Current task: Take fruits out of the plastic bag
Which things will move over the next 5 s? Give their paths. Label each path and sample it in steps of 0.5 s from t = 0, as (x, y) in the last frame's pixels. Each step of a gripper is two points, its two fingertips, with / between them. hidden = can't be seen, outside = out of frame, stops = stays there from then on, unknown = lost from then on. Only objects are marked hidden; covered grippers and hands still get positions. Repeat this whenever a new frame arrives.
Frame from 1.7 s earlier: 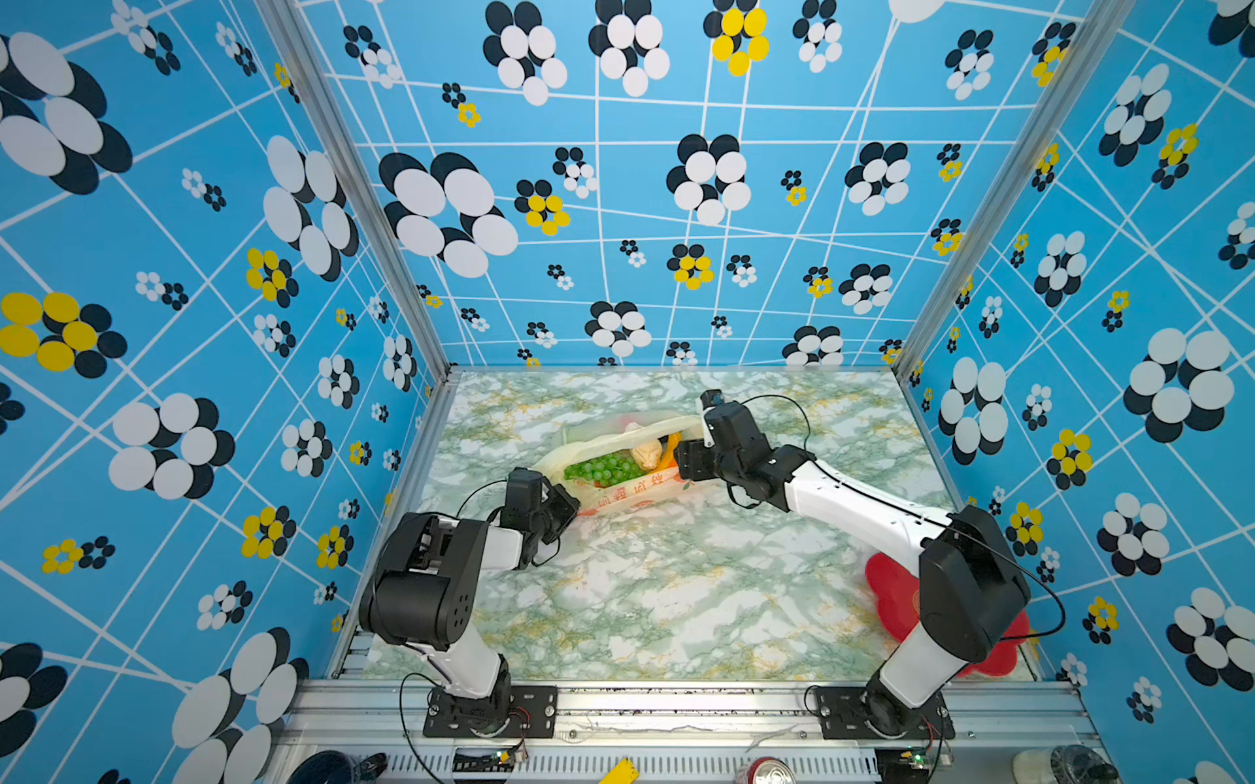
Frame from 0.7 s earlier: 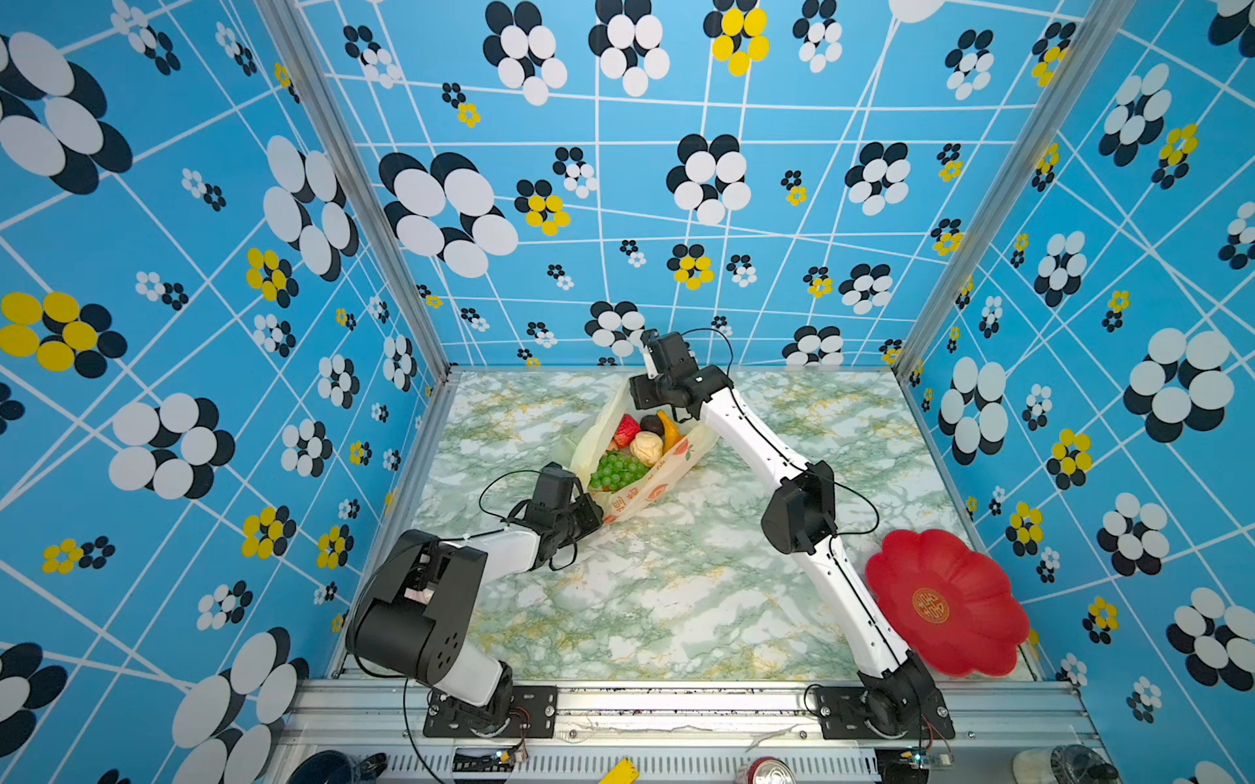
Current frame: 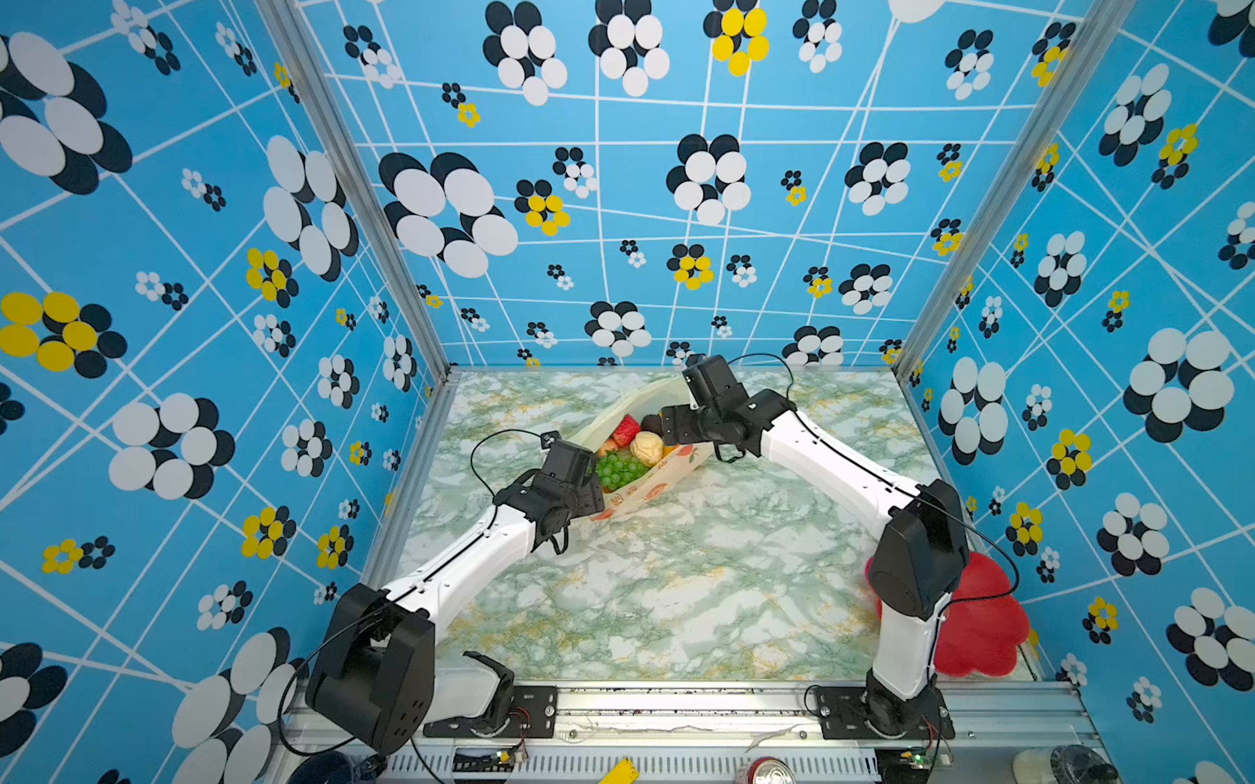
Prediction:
translucent yellowish plastic bag: (639, 455) (626, 467) (622, 472) (623, 465) (606, 454) stops
orange: hidden (686, 447) (686, 448) (675, 441) (644, 426) stops
beige round fruit: (647, 447) (647, 447) (646, 446) (636, 439) (607, 428) stops
green grape bunch: (618, 470) (614, 470) (613, 469) (610, 465) (595, 461) stops
yellow banana: (667, 435) (668, 435) (667, 441) (656, 442) (627, 427) stops
red fruit: (625, 429) (625, 433) (624, 434) (614, 429) (587, 426) (582, 428) (582, 431) stops
left gripper: (598, 498)/(600, 506) (579, 476)/(584, 480) (570, 463)/(576, 465) (568, 457)/(573, 461) (560, 458)/(563, 465) (560, 461)/(562, 468) (561, 464)/(563, 471) (558, 471)/(560, 479) (558, 479)/(560, 486) stops
right gripper: (659, 421)/(661, 435) (674, 436)/(676, 446) (688, 447)/(689, 455) (689, 442)/(689, 450) (649, 420)/(651, 428) (646, 434)/(647, 442) (657, 456)/(657, 465) (672, 446)/(672, 469) (753, 478)/(753, 505) (828, 547)/(848, 564) (850, 569)/(874, 579)

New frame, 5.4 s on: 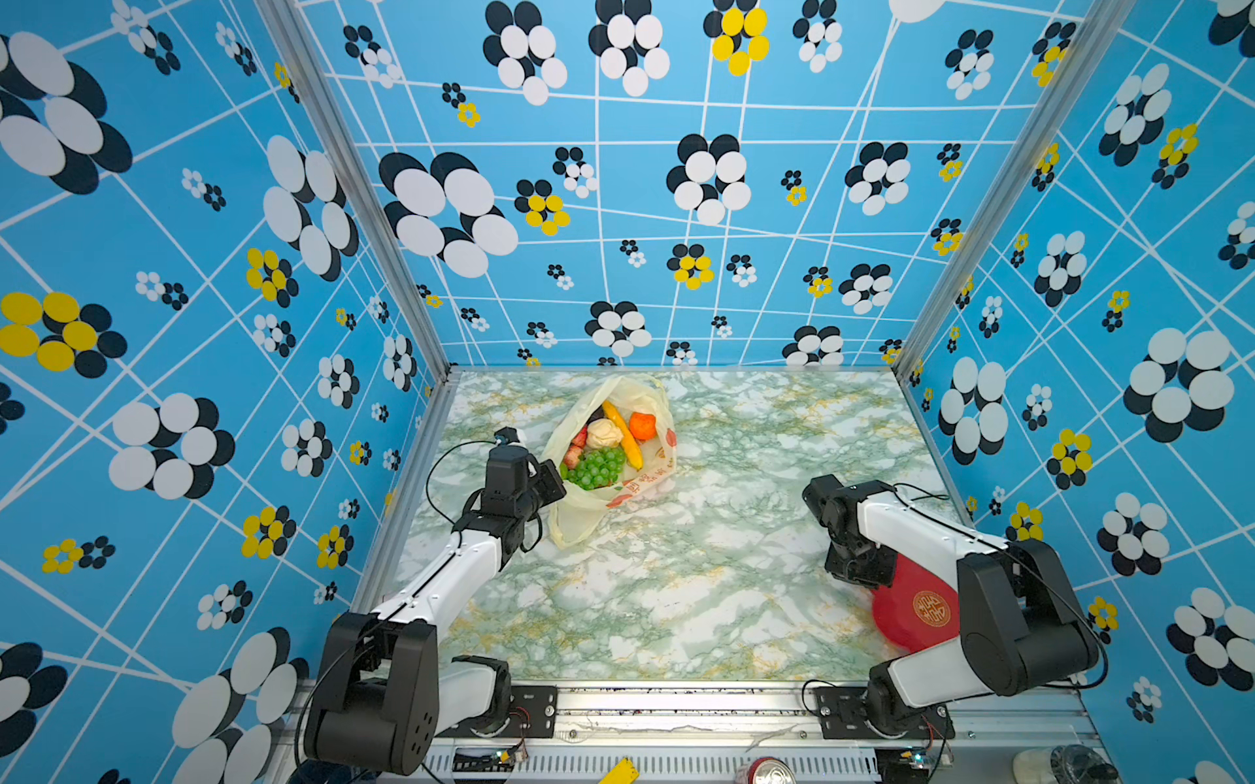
red flower-shaped plate: (945, 604) (918, 602) (824, 553) (763, 539) (754, 533) (752, 529) (739, 528) (710, 528) (690, 529) stops
right gripper: (859, 576)/(881, 582) (849, 568)/(863, 570) (761, 527)/(773, 525) (698, 537)/(717, 529) (731, 509)/(740, 521) (772, 494)/(771, 518) (767, 502)/(766, 520) (733, 507)/(734, 523) (713, 492)/(715, 512) (680, 443)/(681, 468) (625, 416)/(633, 439)

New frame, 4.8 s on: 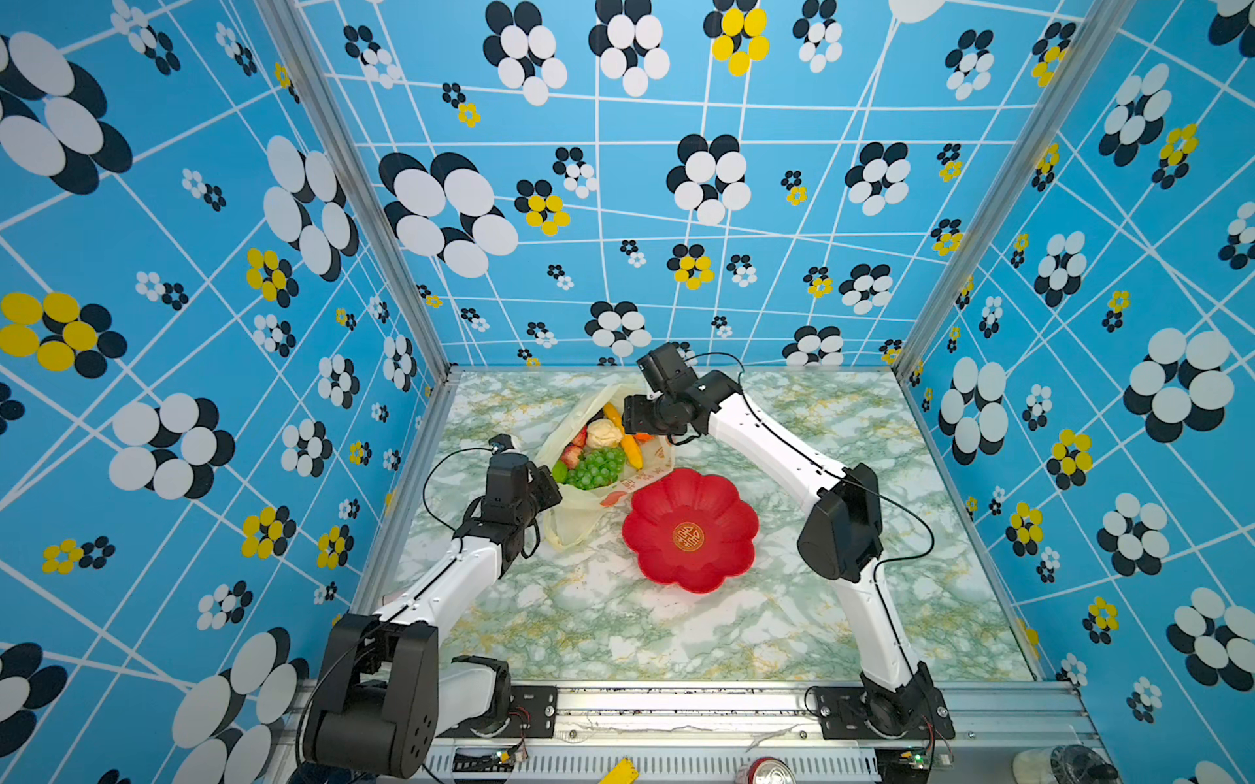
orange: (643, 425) hidden (641, 429) (639, 433) (639, 433) hidden hidden hidden hidden (589, 450) (594, 449)
right gripper: (625, 412)/(630, 435) (625, 421)/(637, 445) (630, 419)/(645, 441) (625, 421)/(643, 441) (630, 423)/(643, 441) (627, 410)/(635, 429) (620, 417)/(625, 441) (602, 419)/(612, 443) (587, 427)/(598, 450) (578, 434)/(591, 457) (583, 439)/(596, 461)

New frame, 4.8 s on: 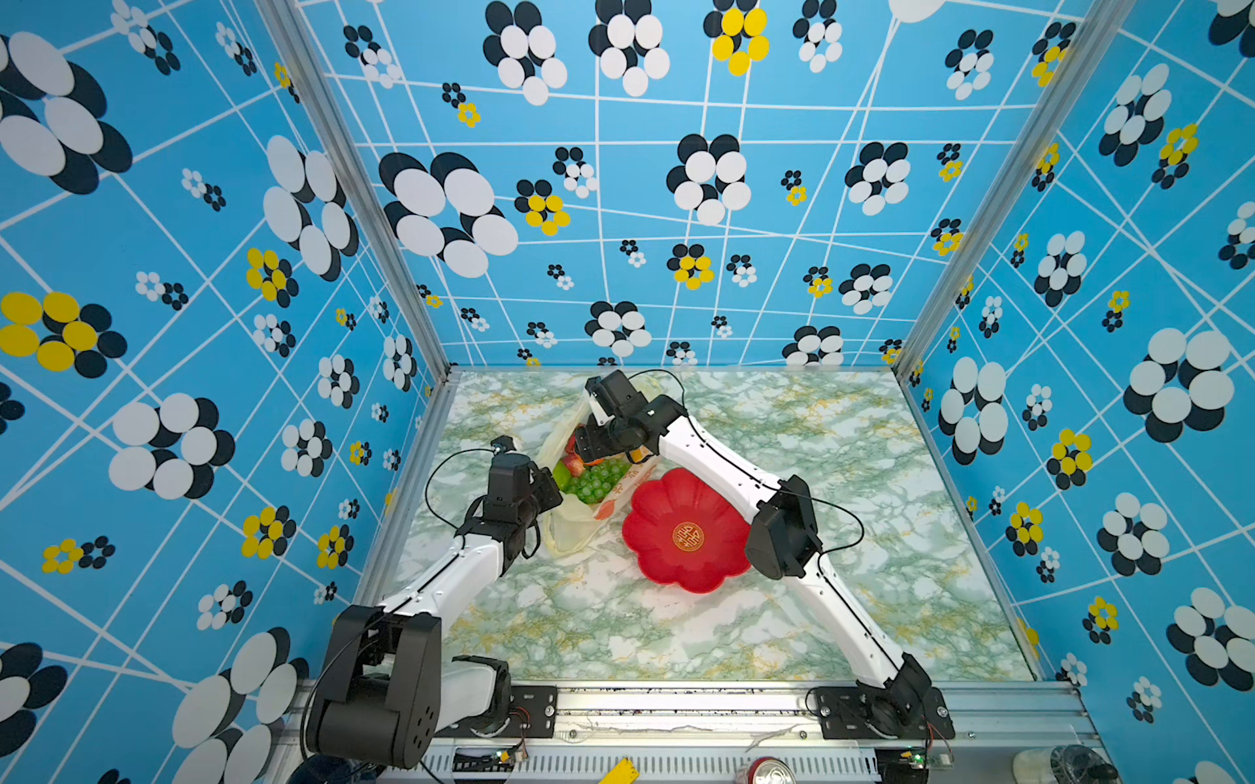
red flower-shaped plate: (690, 529) (690, 529) (690, 529) (690, 529) (690, 529) (690, 530) (701, 537) (718, 547) stops
orange: (590, 449) (599, 449) (607, 450) (616, 451) (682, 498) (711, 536) (731, 553) stops
right gripper: (578, 439)/(592, 461) (589, 439)/(601, 463) (599, 439)/(611, 465) (610, 439)/(620, 466) (671, 488)/(684, 515) (696, 530)/(716, 546) (716, 553)/(745, 553) (727, 561)/(760, 557) (718, 559)/(755, 559) (719, 557)/(761, 558) (683, 510)/(712, 522)

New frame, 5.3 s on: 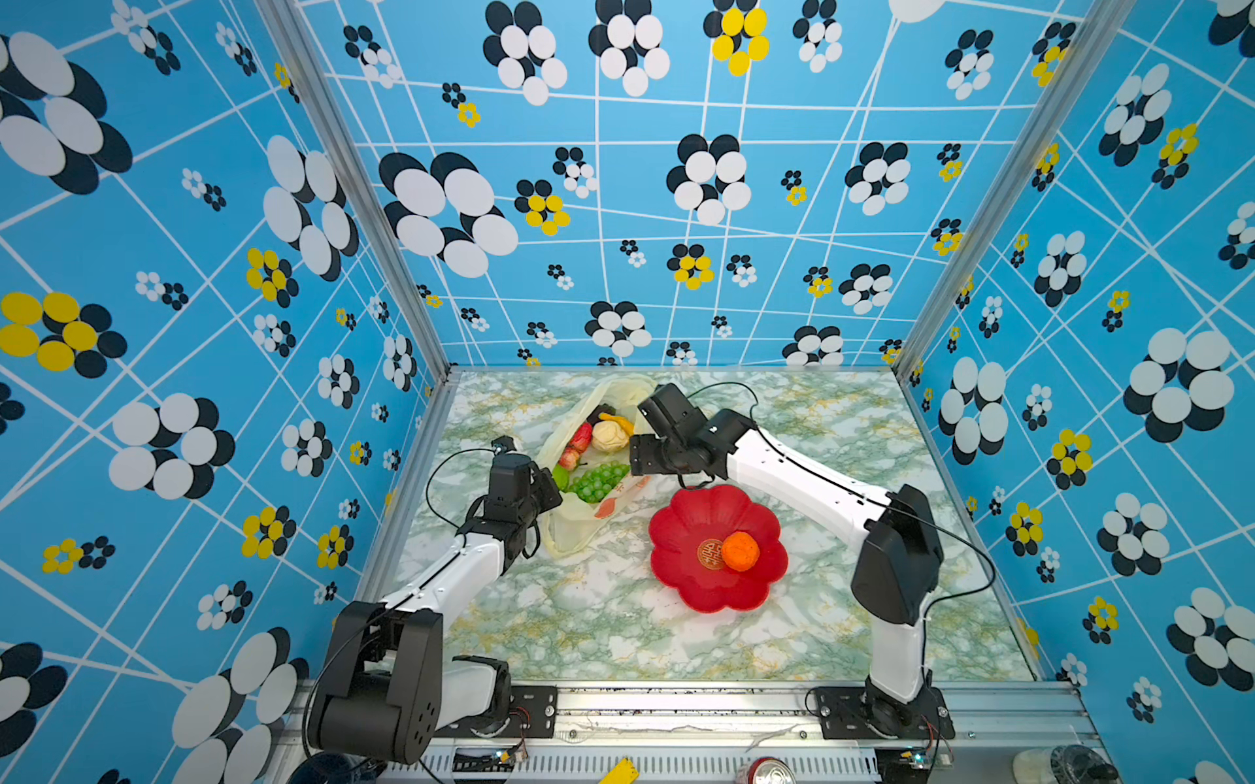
beige round fruit: (610, 435) hidden hidden hidden hidden hidden hidden (706, 510) (723, 512) (733, 519) (733, 531)
right gripper: (631, 447)/(633, 472) (611, 434)/(617, 460) (590, 421)/(600, 447) (592, 428)/(600, 453) (592, 431)/(600, 455) (591, 419)/(599, 442) (615, 453)/(629, 477) (675, 508)/(703, 503) (705, 521)/(738, 508) (716, 527)/(749, 512) (720, 541)/(747, 521)

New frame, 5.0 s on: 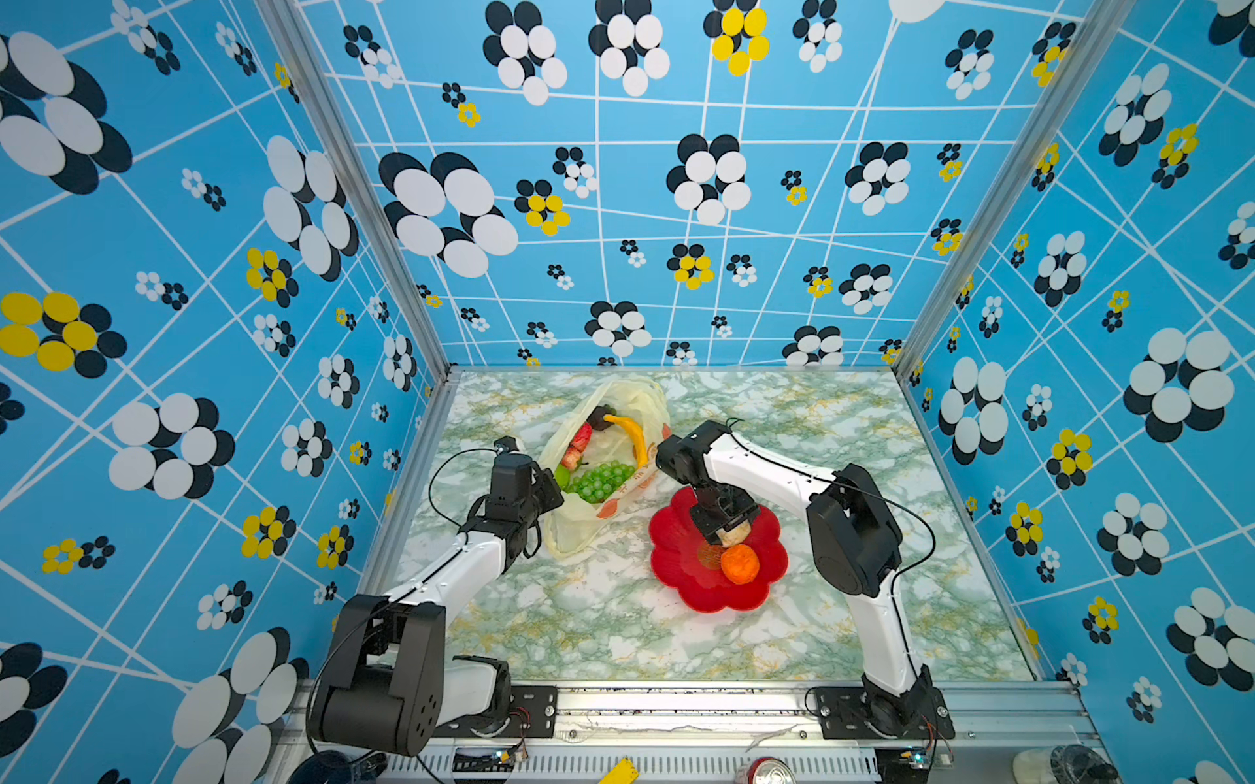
beige round fruit: (733, 531) (728, 529) (716, 528) (709, 527) stops
left gripper: (561, 494)/(563, 502) (561, 494)/(563, 502) (561, 494)/(563, 502) (561, 494)/(563, 502) (559, 494)/(561, 502) (551, 502)/(553, 510) (551, 515)/(553, 523) stops
right gripper: (720, 541)/(747, 521) (712, 539)/(741, 519) (702, 542)/(733, 519) (692, 535)/(728, 513) (673, 502)/(716, 490) (586, 443)/(592, 468) (569, 447)/(582, 470) (569, 448)/(582, 468) (570, 446)/(583, 465) (574, 441)/(584, 461) (577, 437)/(584, 459)

